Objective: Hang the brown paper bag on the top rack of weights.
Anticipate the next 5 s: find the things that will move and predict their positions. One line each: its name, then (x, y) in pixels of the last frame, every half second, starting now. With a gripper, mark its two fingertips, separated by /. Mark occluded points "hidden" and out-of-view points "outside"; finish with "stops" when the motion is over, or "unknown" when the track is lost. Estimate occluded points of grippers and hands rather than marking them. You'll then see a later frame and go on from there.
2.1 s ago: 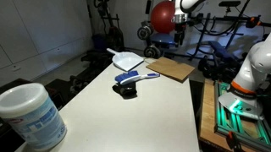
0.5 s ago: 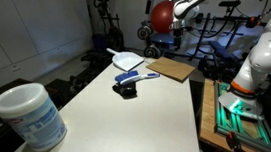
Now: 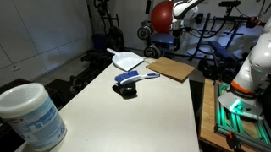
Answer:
brown paper bag: (171, 68) (171, 68) (171, 68) (171, 68) (171, 68) (171, 68) (171, 68) (171, 67) (170, 62) (170, 58) (170, 52)
gripper: (178, 50)/(176, 51) (177, 51)/(176, 52) (172, 56)/(170, 56) (170, 59)/(167, 59) (170, 59)/(167, 59) (168, 60)/(166, 59) (167, 62)/(166, 61) (166, 61)/(166, 61) (166, 58)/(166, 58) (167, 46)/(167, 46) (169, 38)/(169, 38)

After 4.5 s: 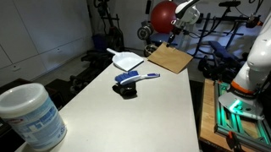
brown paper bag: (170, 58) (170, 53) (170, 48) (170, 44) (170, 41) (170, 39) (169, 39) (168, 42) (164, 43) (162, 43) (161, 43)
gripper: (167, 47)/(167, 47) (169, 38)/(169, 38) (168, 32)/(168, 32) (167, 28)/(167, 29) (168, 25)/(168, 25) (168, 22)/(168, 22) (168, 22)/(168, 22) (166, 27)/(166, 28) (162, 30)/(162, 30) (160, 29)/(160, 29) (160, 29)/(160, 29)

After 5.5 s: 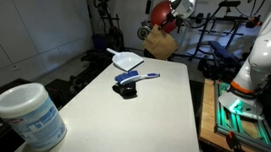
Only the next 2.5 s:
gripper: (159, 29)/(159, 29) (160, 32)/(160, 32) (165, 34)/(163, 35) (170, 33)/(165, 35) (175, 32)/(169, 34) (187, 31)/(179, 34)

